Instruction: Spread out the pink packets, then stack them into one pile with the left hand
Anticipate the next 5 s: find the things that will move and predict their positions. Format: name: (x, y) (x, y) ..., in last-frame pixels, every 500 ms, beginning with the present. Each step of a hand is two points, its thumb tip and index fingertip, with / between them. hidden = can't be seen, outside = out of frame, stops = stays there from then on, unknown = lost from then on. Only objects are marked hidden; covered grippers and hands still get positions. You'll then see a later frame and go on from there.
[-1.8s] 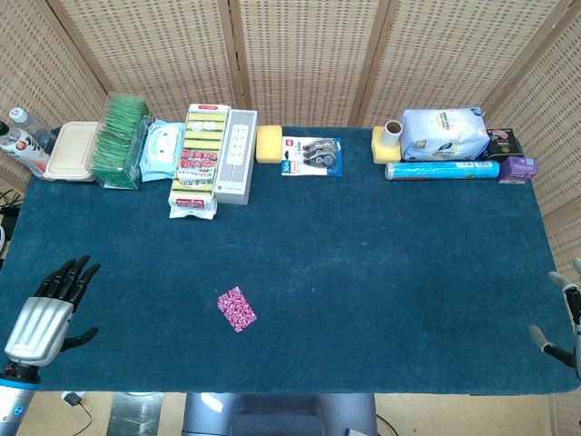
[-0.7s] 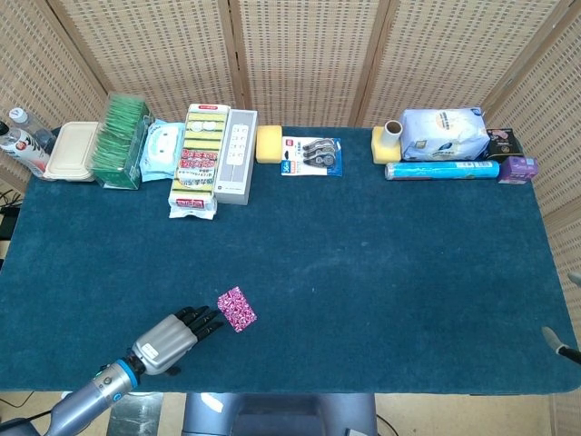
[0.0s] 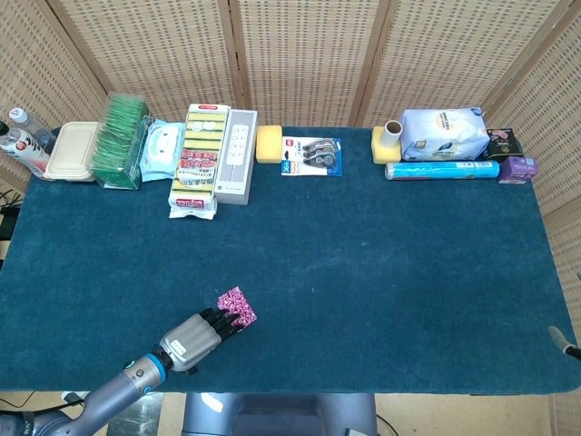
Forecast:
pink patterned packet: (237, 309) (237, 309) (220, 289) (208, 280) stops
pink patterned packet: (237, 309) (237, 309) (234, 305) (233, 304) (233, 304) (233, 304) (233, 304) (215, 307) (190, 310) (179, 311) hidden
left robot hand: (196, 371)/(243, 328) (197, 368)/(241, 327) (185, 352)/(224, 305) (161, 331)/(193, 279) (165, 339)/(201, 287) (180, 350)/(219, 299) (187, 358)/(228, 310) (171, 366)/(212, 317) (144, 371)/(184, 319) (133, 371)/(173, 316) (169, 349)/(207, 302)

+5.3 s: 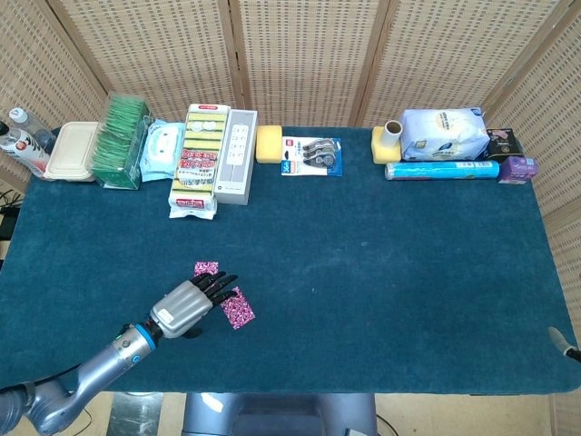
pink patterned packet: (236, 308) (236, 308) (236, 308) (236, 308) (236, 308) (234, 307) (232, 302) (226, 296) (172, 302) (165, 312) (172, 312)
left robot hand: (202, 331)/(236, 292) (215, 327)/(251, 292) (222, 325)/(257, 291) (226, 326)/(257, 294) (225, 325)/(254, 293) (222, 323)/(251, 292) (221, 317)/(248, 287) (214, 309)/(241, 281) (171, 318)/(186, 282) (160, 329)/(175, 294) (167, 327)/(183, 292)

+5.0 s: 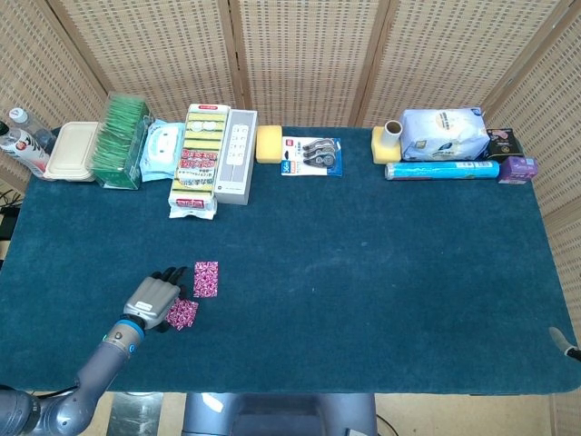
left robot hand: (167, 327)/(183, 292) (170, 324)/(183, 291) (171, 328)/(182, 292) (183, 307)/(204, 275) (177, 293)/(210, 262) (191, 296)/(223, 270) (198, 299)/(229, 274) (199, 299)/(228, 275) (200, 299)/(228, 277) stops

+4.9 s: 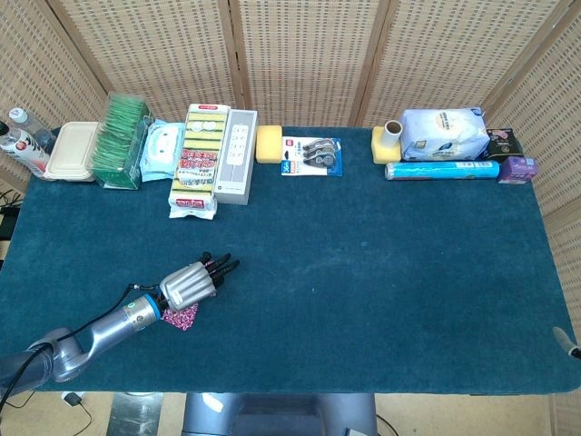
pink patterned packet: (205, 279) (205, 276) (190, 294) (179, 306) (178, 310) (178, 310) (178, 312) (176, 309) stops
left robot hand: (200, 299)/(223, 280) (201, 295)/(224, 272) (185, 312)/(207, 285) (173, 324)/(195, 293) (172, 328)/(195, 298) (173, 328)/(195, 296) (173, 329)/(196, 297) (169, 327)/(194, 291) (165, 327)/(196, 285) (158, 325)/(190, 284) (153, 325)/(184, 282)

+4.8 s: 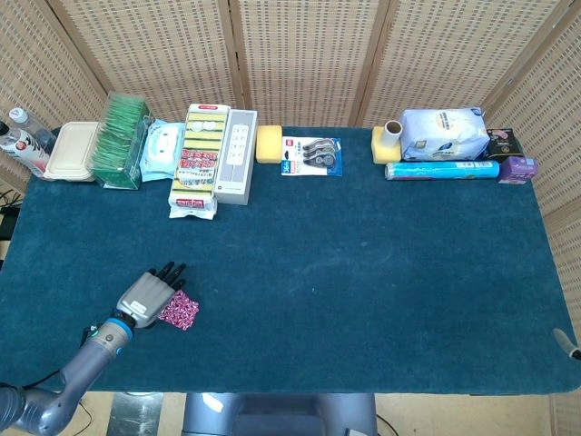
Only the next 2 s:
left robot hand: (153, 324)/(184, 282) (153, 325)/(184, 282) (155, 325)/(180, 287) (156, 322)/(178, 285) (146, 313)/(168, 263)

